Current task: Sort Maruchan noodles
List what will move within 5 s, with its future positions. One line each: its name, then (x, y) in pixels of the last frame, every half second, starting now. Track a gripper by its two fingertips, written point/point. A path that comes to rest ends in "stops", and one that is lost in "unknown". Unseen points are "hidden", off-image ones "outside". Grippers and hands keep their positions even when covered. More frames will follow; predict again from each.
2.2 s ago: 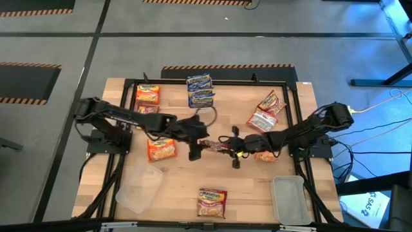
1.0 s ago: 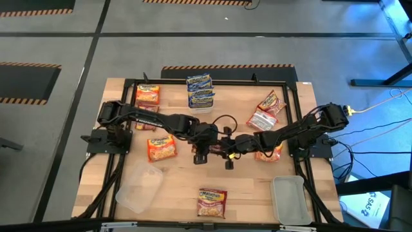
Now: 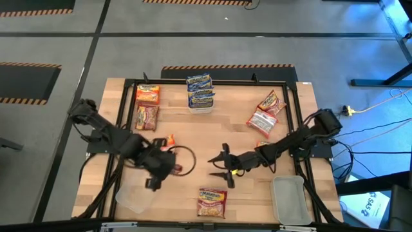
dark red Maruchan noodle packet: (168, 167) (144, 181) (145, 182) (154, 182) (154, 179) (154, 177) (151, 174) (149, 173) (149, 170) (148, 167) (147, 165)
clear plastic container: (139, 187) (139, 187) (139, 187) (139, 187) (141, 186) (142, 186) (142, 186) (142, 185) (144, 184) (146, 182) (148, 182)
robot's left gripper: (167, 164)/(166, 170) (144, 178)/(143, 184) (147, 175)/(146, 181) (156, 178)/(155, 183) (160, 179)/(159, 184) (156, 172)/(156, 177) (154, 169)/(154, 176) (153, 170)/(153, 178) (150, 164)/(151, 171) (149, 153)/(151, 161) (147, 146)/(149, 153)
robot's right gripper: (209, 175)/(208, 164) (188, 187)/(187, 176) (169, 183)/(171, 172) (169, 179)/(171, 168) (169, 179)/(171, 169) (173, 182)/(174, 172) (173, 182)/(174, 172) (173, 183)/(174, 173) stops

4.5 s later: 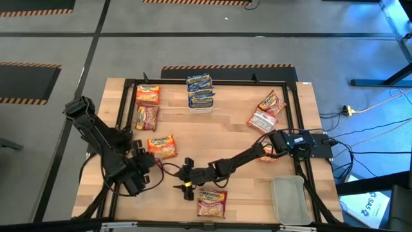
dark red Maruchan noodle packet: (212, 203) (212, 203) (212, 203) (212, 203) (212, 203) (211, 203) (208, 202) (207, 202) (207, 202) (202, 197) (187, 185)
robot's left gripper: (149, 153)/(151, 161) (147, 146)/(149, 153) (156, 154)/(158, 162) (185, 182)/(185, 191) (197, 184)/(199, 192) (209, 180)/(211, 190) (209, 186)/(210, 195) (207, 194)/(208, 200) (208, 197)/(208, 198) (204, 198)/(204, 198) (190, 182)/(190, 182)
robot's right gripper: (173, 186)/(174, 176) (173, 186)/(174, 176) (177, 190)/(176, 179) (208, 214)/(207, 201) (231, 210)/(234, 198) (222, 218)/(222, 206) (221, 212)/(221, 200) (218, 207)/(219, 196) (218, 207)/(219, 196) (223, 207)/(224, 195) (221, 202)/(223, 191)

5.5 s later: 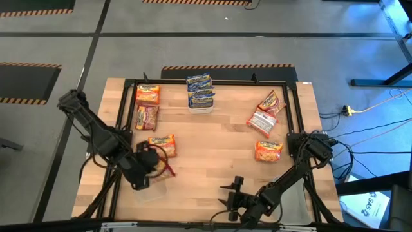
dark red Maruchan noodle packet: (159, 170) (153, 168) (149, 167) (148, 169) stops
dark red Maruchan noodle packet: (271, 104) (271, 104) (271, 104) (271, 104) (271, 104) (271, 104) (271, 104) (271, 104) (271, 105) (268, 104) (259, 103)
robot's left gripper: (157, 170)/(157, 170) (145, 169)/(145, 169) (148, 171)/(148, 172) (148, 169)/(148, 175) (149, 163)/(149, 169) (162, 144)/(163, 151) (164, 136)/(166, 142) (182, 141)/(183, 148) (187, 142)/(188, 148) stops
robot's right gripper: (218, 198)/(220, 187) (219, 198)/(221, 187) (219, 199)/(221, 188) (219, 198)/(221, 188) (223, 190)/(225, 179) (236, 148)/(241, 139) (248, 116)/(253, 108) (265, 103)/(271, 97) (274, 105)/(275, 105) (272, 106)/(272, 106) (257, 104)/(257, 104)

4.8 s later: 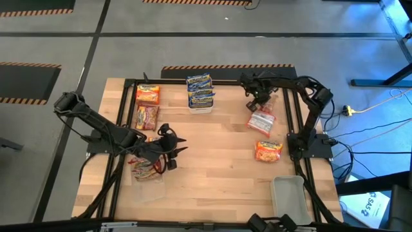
dark red Maruchan noodle packet: (265, 103) (255, 105) (251, 107) (245, 110) (233, 123) (225, 144) (223, 156) (219, 157) (214, 159) stops
red and white noodle packet: (261, 122) (260, 125) (260, 126) (260, 126) (257, 130) (252, 136) stops
robot's left gripper: (187, 141)/(188, 147) (187, 140)/(188, 146) (187, 141)/(188, 147) (187, 139)/(189, 145) (187, 139)/(189, 145) (194, 148)/(195, 154) (206, 166)/(207, 172) (212, 167)/(213, 172) (202, 158)/(205, 163) (201, 161)/(203, 167) (201, 157)/(205, 162)
robot's right gripper: (263, 104)/(263, 104) (246, 109)/(246, 109) (252, 98)/(252, 98) (251, 105)/(251, 105) (237, 118)/(237, 118) (223, 143)/(223, 143) (227, 139)/(227, 139) (229, 143)/(229, 143) (226, 175)/(226, 175) (226, 170)/(226, 170) (228, 166)/(228, 166)

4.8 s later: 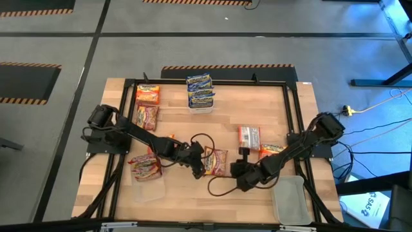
dark red Maruchan noodle packet: (215, 162) (215, 162) (216, 163) (216, 165) (216, 168) (215, 170) (212, 173) (209, 176) (203, 179) stops
robot's left gripper: (201, 161)/(204, 167) (202, 156)/(207, 162) (207, 159)/(213, 164) (214, 164)/(218, 170) (214, 164)/(218, 170) (215, 167)/(217, 170) (212, 171)/(212, 171) (207, 176)/(207, 176) stops
robot's right gripper: (231, 164)/(231, 164) (226, 168)/(226, 168) (224, 170)/(224, 170) (223, 171)/(223, 171) (219, 175)/(219, 174) (218, 175)/(218, 175) (220, 175)/(220, 175) (223, 181)/(223, 181) (222, 185)/(221, 174) (215, 188)/(213, 175) (211, 188)/(209, 179)

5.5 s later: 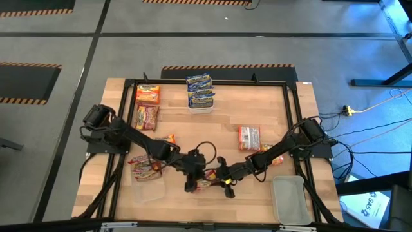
dark red Maruchan noodle packet: (204, 179) (204, 177) (204, 177) (202, 177) (201, 177) (200, 176) (198, 176) (196, 173) (200, 178) stops
robot's left gripper: (206, 176)/(206, 178) (204, 169)/(206, 177) (207, 173)/(208, 180) (204, 176)/(205, 184) (206, 171)/(208, 178) (202, 170)/(204, 180) (200, 171)/(202, 183) (196, 166)/(198, 178) (196, 173)/(197, 185) (196, 178)/(197, 190) (194, 171)/(197, 183)
robot's right gripper: (210, 185)/(209, 180) (210, 180)/(210, 177) (209, 179)/(209, 175) (207, 180)/(206, 176) (207, 180)/(206, 177) (206, 179)/(206, 175) (205, 180)/(205, 176) (205, 179)/(204, 176) (204, 178)/(204, 175) (203, 176)/(203, 173) (203, 174)/(203, 172)

